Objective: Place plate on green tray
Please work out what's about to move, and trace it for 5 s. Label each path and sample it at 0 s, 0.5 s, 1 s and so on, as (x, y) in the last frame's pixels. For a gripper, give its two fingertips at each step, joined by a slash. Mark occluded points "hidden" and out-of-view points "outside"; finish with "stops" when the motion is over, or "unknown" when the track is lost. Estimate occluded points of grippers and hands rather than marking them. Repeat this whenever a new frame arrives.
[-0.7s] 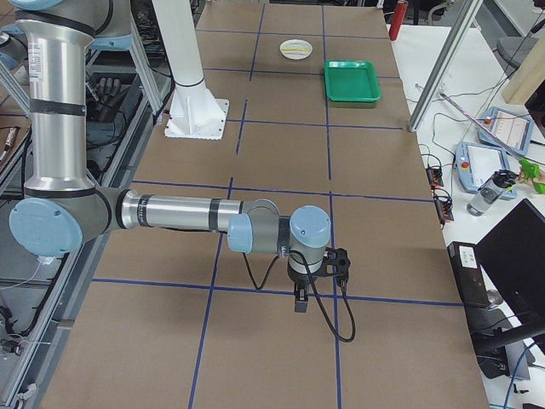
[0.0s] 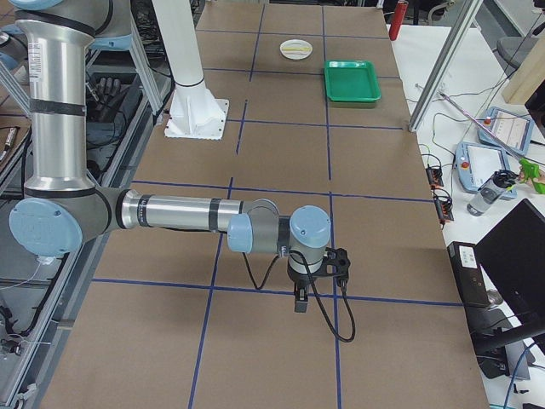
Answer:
white plate with yellow utensil: (296, 49) (296, 49) (296, 49) (296, 49) (296, 50) (296, 50) (295, 49) (302, 49) (332, 57) (347, 69) (348, 79)
right gripper: outside (295, 14)/(295, 10) (296, 23)/(296, 20) (299, 39)/(299, 36) (298, 42)/(298, 39) (297, 42)/(297, 40) (296, 41)/(296, 40) (302, 41)/(302, 39) (330, 48)/(330, 46) (344, 60)/(344, 58) (346, 63)/(345, 61)

